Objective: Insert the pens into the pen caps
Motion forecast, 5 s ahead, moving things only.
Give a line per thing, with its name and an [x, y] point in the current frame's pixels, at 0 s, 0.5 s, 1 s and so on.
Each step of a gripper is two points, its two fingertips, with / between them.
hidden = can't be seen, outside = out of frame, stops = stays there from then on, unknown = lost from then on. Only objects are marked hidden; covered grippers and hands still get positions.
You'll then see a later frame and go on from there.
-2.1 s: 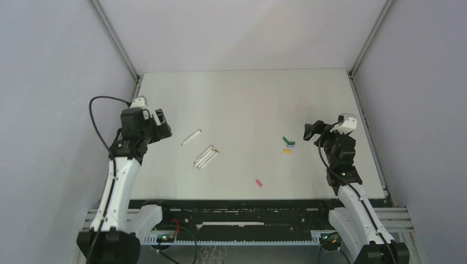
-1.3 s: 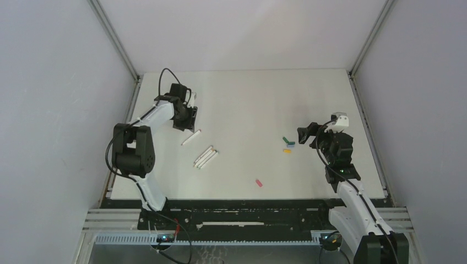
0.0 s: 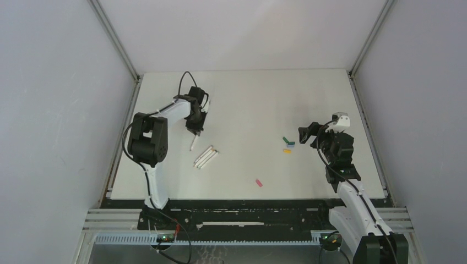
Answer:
white pen with pink tip: [195, 140] [198, 147] [207, 132] [216, 132] [224, 132] [226, 133] [245, 142] [247, 166] [248, 184] [248, 185] [245, 179]
robot's left gripper: [198, 134]/[199, 135] [199, 139]/[199, 139] [204, 123]/[204, 123] [221, 122]/[221, 122] [221, 122]/[221, 122] [218, 125]/[223, 122] [205, 126]/[220, 133] [233, 160]/[238, 180] [239, 171]/[240, 188] [242, 178]/[242, 187] [241, 182]/[241, 182]
robot's right gripper: [301, 127]/[319, 129] [299, 127]/[317, 129] [266, 126]/[282, 121] [229, 146]/[239, 140] [224, 143]/[228, 141] [226, 145]/[226, 145] [249, 155]/[249, 154] [257, 191]/[258, 191] [253, 191]/[254, 191] [254, 195]/[254, 194] [251, 191]/[257, 185]

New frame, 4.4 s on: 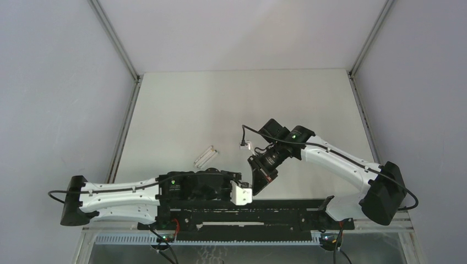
white pen with pink tip: [248, 185] [248, 185] [234, 160] [191, 123] [182, 117] stops
robot's left gripper: [241, 177]/[241, 189] [242, 184]/[242, 184] [228, 161]/[228, 161] [191, 122]/[191, 122] [185, 121]/[185, 121] stops
robot's right gripper: [253, 193]/[253, 193] [253, 195]/[256, 193] [265, 162]/[275, 156] [263, 185]/[274, 179] [260, 187]/[272, 180] [261, 184]/[272, 177] [263, 178]/[273, 173] [262, 171]/[271, 167] [254, 169]/[264, 167] [256, 173]/[262, 172] [258, 174]/[260, 174]

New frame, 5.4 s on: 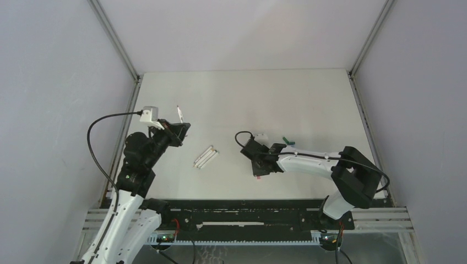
white pen with pink tip: [182, 121] [211, 132] [221, 138] [227, 142] [233, 147] [233, 147] [233, 147] [233, 147] [233, 148] [232, 149] [230, 151]
pink pen cap: [258, 176] [252, 146] [247, 135] [242, 131] [237, 126] [235, 128] [235, 130] [234, 132] [235, 134] [235, 137] [234, 139]
robot's left gripper: [188, 124]/[189, 124] [215, 134]/[215, 134] [237, 150]/[237, 150] [238, 151]/[238, 151] [238, 153]/[238, 153] [238, 154]/[238, 154] [238, 153]/[238, 154] [238, 153]/[238, 153] [239, 152]/[239, 152] [237, 154]/[237, 154] [233, 152]/[233, 152]
robot's right gripper: [258, 172]/[259, 172] [254, 142]/[254, 142] [248, 118]/[248, 118] [240, 118]/[240, 118] [238, 119]/[238, 119] [235, 121]/[236, 121] [235, 123]/[235, 123] [234, 126]/[234, 125] [234, 128]/[235, 128] [234, 132]/[234, 131] [241, 148]/[248, 135]

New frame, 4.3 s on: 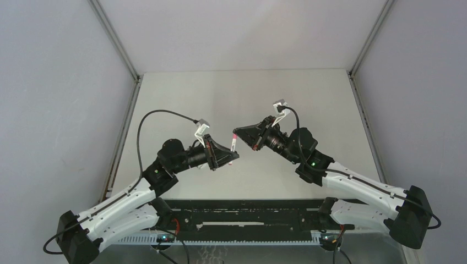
white pen with pink tip: [233, 149] [231, 151] [229, 153] [228, 160] [228, 163] [227, 166] [225, 168] [224, 168] [223, 168] [226, 178] [269, 161]
pink pen cap: [235, 136] [234, 138] [233, 142] [233, 149] [233, 152] [232, 155] [230, 158] [229, 157] [228, 157] [230, 166] [274, 152]
robot's left gripper: [238, 153]/[238, 153] [234, 151]/[234, 151] [234, 161]/[234, 161] [233, 165]/[233, 165] [234, 168]/[234, 168] [232, 170]/[232, 170] [231, 173]/[231, 173] [229, 172]/[229, 172] [228, 172]/[228, 172] [228, 171]/[228, 173] [211, 140]/[222, 153]
robot's right gripper: [234, 130]/[235, 130] [236, 147]/[243, 138] [238, 143]/[242, 129] [228, 146]/[229, 144] [228, 149]/[228, 148] [226, 152]/[226, 151] [223, 157]/[223, 156] [223, 155]/[223, 154] [222, 155]/[222, 154] [223, 155]/[223, 154] [269, 140]/[270, 140]

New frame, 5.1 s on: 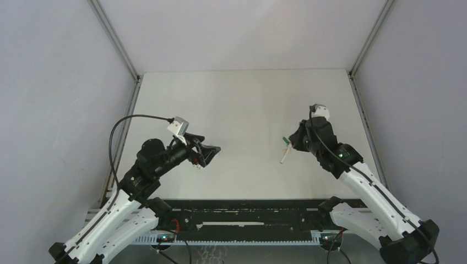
white pen with pink tip: [286, 152] [305, 165] [309, 166] stops
pink pen cap: [291, 144] [310, 154] stops
white pen with blue tip: [209, 160] [209, 160] [209, 160] [209, 160] [209, 160] [209, 160] [209, 160] [209, 160] [209, 161] [214, 164] [221, 167]
robot's left gripper: [206, 138]/[220, 147] [194, 137]/[212, 139] [202, 143]/[214, 144] [215, 155]/[221, 157] [214, 154]/[219, 155] [213, 153]/[218, 155] [213, 153]/[218, 154] [213, 153]/[217, 154] [214, 154]/[217, 155] [217, 157]/[219, 158] [226, 159]/[226, 159]
robot's right gripper: [291, 138]/[293, 138] [314, 154]/[315, 154] [311, 149]/[317, 151] [307, 137]/[314, 140] [300, 136]/[307, 139] [298, 137]/[304, 140] stops

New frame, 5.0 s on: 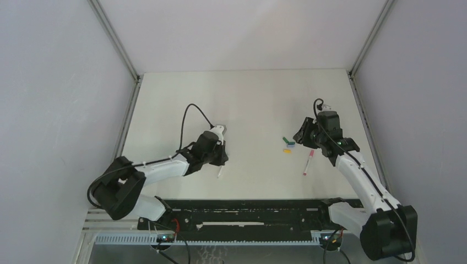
white pen with blue tip: [222, 167] [232, 150] [231, 146] [235, 149] [251, 170] [249, 191] [246, 197] hidden hidden [200, 125] [200, 125]
robot's left gripper: [227, 158]/[227, 158] [234, 139]/[234, 139] [233, 136]/[233, 136] [225, 136]/[234, 138] [231, 153]/[240, 167] [240, 179]/[240, 197] [244, 185]/[243, 198] [245, 195]/[245, 198] [243, 185]/[243, 187] [212, 131]/[213, 131] [204, 126]/[205, 126]
robot's right gripper: [294, 137]/[301, 139] [243, 151]/[253, 148] [225, 155]/[231, 152] [231, 155]/[231, 154] [252, 183]/[253, 183] [250, 200]/[250, 200] [246, 205]/[247, 205] [245, 205]/[245, 205] [252, 162]/[261, 161] [281, 150]/[292, 151] [281, 149]/[291, 150]

